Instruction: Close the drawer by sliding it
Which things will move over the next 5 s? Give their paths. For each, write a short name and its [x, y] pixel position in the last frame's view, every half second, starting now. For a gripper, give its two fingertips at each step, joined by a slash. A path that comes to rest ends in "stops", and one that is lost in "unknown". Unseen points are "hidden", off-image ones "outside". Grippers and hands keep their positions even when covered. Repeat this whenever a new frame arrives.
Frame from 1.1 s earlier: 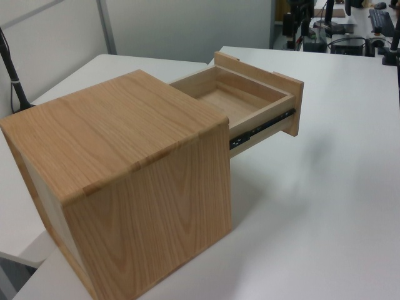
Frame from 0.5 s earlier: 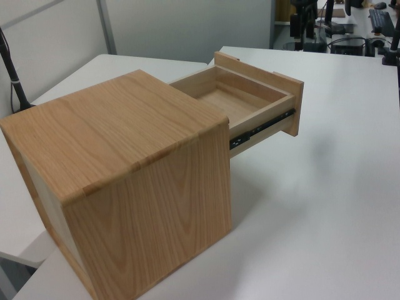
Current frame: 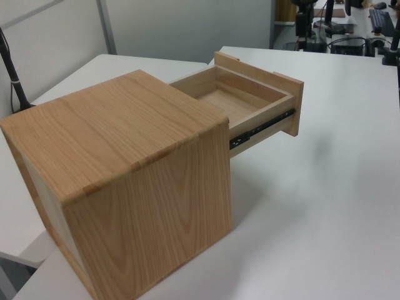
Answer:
wooden drawer: [236, 105] [236, 105] [236, 105] [236, 105] [234, 106] [210, 117] [183, 130] [166, 138] [162, 140] stops
gripper: [308, 37]/[304, 49] [301, 40]/[316, 48] [301, 52]/[309, 54] [290, 75]/[290, 75] [267, 85]/[267, 85] [245, 94]/[245, 94] [216, 117]/[216, 117] [201, 120]/[201, 120] [195, 123]/[195, 123] [193, 120]/[193, 121] [250, 75]/[251, 76]

